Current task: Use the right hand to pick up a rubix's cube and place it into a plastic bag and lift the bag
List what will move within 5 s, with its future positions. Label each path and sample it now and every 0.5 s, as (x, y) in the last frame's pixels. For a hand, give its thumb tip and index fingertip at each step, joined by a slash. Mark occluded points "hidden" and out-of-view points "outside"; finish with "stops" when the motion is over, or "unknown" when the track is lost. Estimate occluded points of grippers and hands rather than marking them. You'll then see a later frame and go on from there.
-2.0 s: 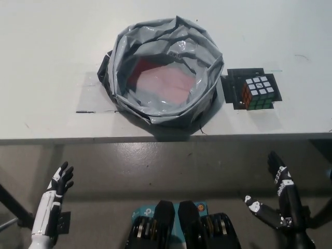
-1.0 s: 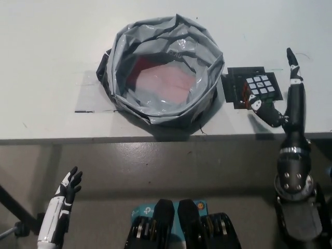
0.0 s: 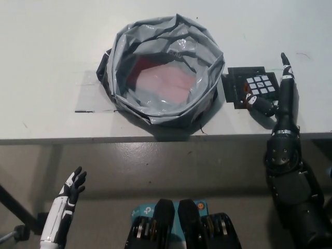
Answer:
Rubik's cube: (258, 93) (258, 93) (258, 93) (257, 91) (255, 90) (259, 85) (262, 85) (270, 72) (273, 27) (242, 6) (182, 32)
left hand: (84, 178)/(80, 167) (86, 178)/(82, 167) (86, 178)/(82, 166) (86, 177)/(82, 165) (86, 175)/(82, 164) (86, 172)/(83, 161) (87, 169)/(83, 157) (87, 169)/(83, 158) (87, 170)/(83, 158) (87, 171)/(83, 160) (88, 172)/(84, 161)
right hand: (245, 91)/(283, 53) (240, 99)/(278, 61) (236, 95)/(271, 59) (233, 95)/(268, 60) (236, 92)/(269, 61) (248, 77)/(271, 67) (253, 76)/(274, 66) (269, 62)/(283, 53) (286, 22)/(301, 13) outside (186, 19)/(196, 5)

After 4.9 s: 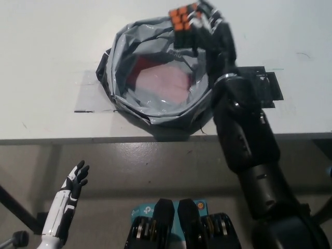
Rubik's cube: (186, 27) (169, 51) (146, 71) (143, 75) (143, 75) (143, 75) (143, 75) (143, 75) (143, 75) (144, 75) (147, 75)
left hand: (87, 173)/(84, 161) (89, 171)/(86, 160) (91, 171)/(87, 159) (91, 170)/(87, 159) (91, 171)/(87, 159) (91, 171)/(87, 159) (91, 171)/(87, 160) (91, 172)/(88, 160) (91, 173)/(88, 161) (91, 173)/(89, 161) (91, 177)/(90, 158)
right hand: (191, 13)/(200, 1) (164, 41)/(179, 20) (146, 60)/(165, 28) (142, 58)/(162, 10) (166, 11)/(195, 1) (197, 12)/(225, 0) (203, 30)/(229, 0) (195, 46)/(220, 1) (196, 61)/(215, 22) (204, 77)/(223, 44) (215, 67)/(228, 51)

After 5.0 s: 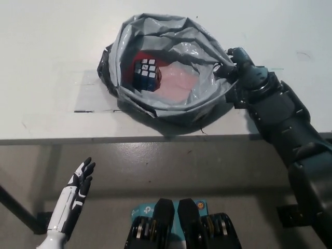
Rubik's cube: (147, 75) (152, 73) (159, 80) (164, 87) hidden hidden hidden hidden (149, 73) (151, 70) (156, 75)
gray plastic bag: (167, 70) (168, 64) (167, 61) (165, 47) (154, 8) (141, 2) (129, 1) (141, 30) (150, 50) (156, 51) (174, 40)
left hand: (91, 177)/(90, 158) (92, 178)/(92, 156) (94, 177)/(93, 154) (96, 177)/(93, 153) (97, 178)/(93, 154) (101, 178)/(94, 153) (111, 177)/(98, 150) (104, 176)/(100, 149) (103, 175)/(104, 148) (105, 176)/(105, 148) (108, 177)/(107, 150)
right hand: (215, 67)/(228, 51) (211, 33)/(222, 18) (207, 11)/(215, 5) (207, 0)/(212, 0) outside outside outside outside (195, 5)/(206, 2) (203, 13)/(226, 2) outside

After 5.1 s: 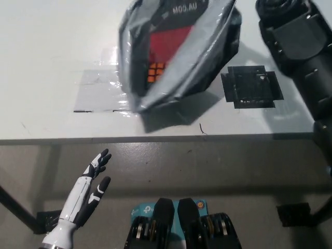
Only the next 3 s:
Rubik's cube: (158, 76) (225, 58) (218, 56) stops
gray plastic bag: (178, 37) (226, 40) (220, 42) stops
left hand: (108, 177)/(107, 150) (109, 177)/(108, 150) (110, 172)/(109, 146) (112, 167)/(110, 140) (113, 160)/(110, 132) (110, 162)/(110, 136) (108, 179)/(107, 155)
right hand: outside outside outside (262, 29)/(299, 0) (252, 92)/(289, 20) (234, 177)/(269, 110) (229, 204)/(261, 151)

